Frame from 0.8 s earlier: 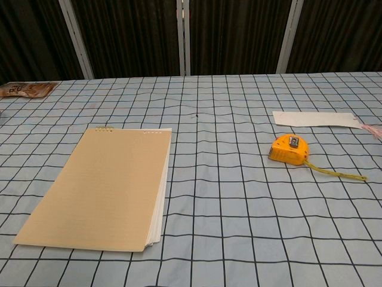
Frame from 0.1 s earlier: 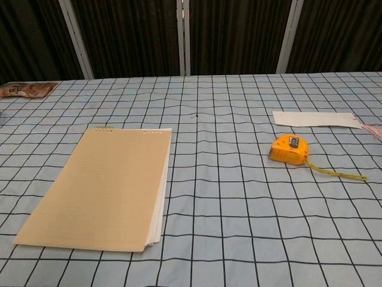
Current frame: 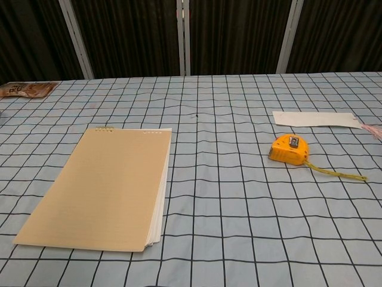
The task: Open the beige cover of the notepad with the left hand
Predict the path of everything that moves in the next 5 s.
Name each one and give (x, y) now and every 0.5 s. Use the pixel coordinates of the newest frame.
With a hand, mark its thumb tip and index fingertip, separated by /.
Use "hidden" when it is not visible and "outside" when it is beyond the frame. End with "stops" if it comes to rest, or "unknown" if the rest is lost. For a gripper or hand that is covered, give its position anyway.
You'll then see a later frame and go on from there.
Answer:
beige spiral notepad: (105, 189) (105, 189) (105, 189) (105, 189) (105, 189) (108, 186) (111, 184) (110, 184) (99, 189) (73, 212) (55, 229)
left robot hand: outside (0, 212)/(15, 138) (1, 231)/(41, 154) (3, 245)/(55, 167) (10, 248)/(62, 173) (21, 242)/(70, 175) (32, 231)/(76, 174) (42, 213)/(72, 179) (29, 203)/(50, 183) (7, 221)/(16, 199) outside

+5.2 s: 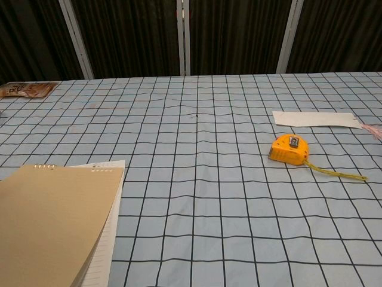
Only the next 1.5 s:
beige spiral notepad: (51, 232) (53, 206) (64, 162) (69, 149)
left robot hand: outside (0, 121)/(4, 106) (36, 57)/(37, 43) (46, 42)/(47, 31)

